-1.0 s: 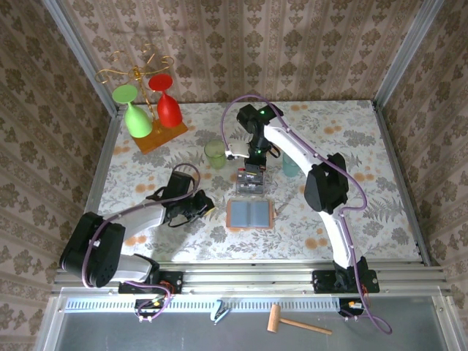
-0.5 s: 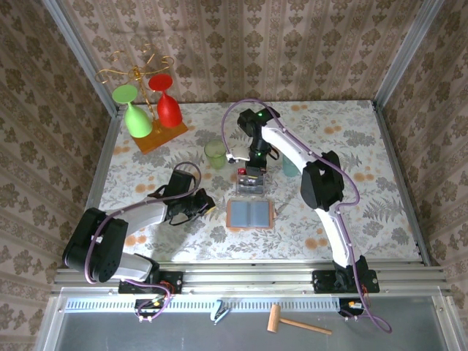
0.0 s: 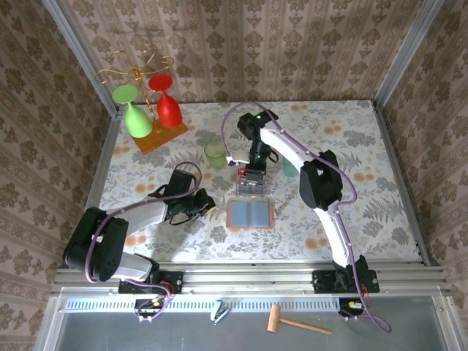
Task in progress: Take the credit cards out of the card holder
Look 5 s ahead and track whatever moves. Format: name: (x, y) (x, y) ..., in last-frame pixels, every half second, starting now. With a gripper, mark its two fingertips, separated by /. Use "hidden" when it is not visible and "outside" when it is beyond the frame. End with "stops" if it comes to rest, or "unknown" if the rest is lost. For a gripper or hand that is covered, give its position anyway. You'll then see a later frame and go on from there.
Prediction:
robot's left gripper: (214, 206)/(215, 206) (215, 206)/(215, 205) (210, 205)/(219, 199) (197, 199)/(217, 188) (173, 187)/(195, 177) (139, 183)/(164, 176) (135, 178)/(161, 174) (140, 171)/(166, 170) (142, 166)/(167, 166) stops
robot's right gripper: (252, 181)/(253, 179) (255, 182)/(256, 179) (262, 183)/(264, 176) (271, 193)/(282, 171) (280, 190)/(300, 173) (302, 180)/(327, 173) (311, 163)/(338, 162) (316, 163)/(342, 164) stops

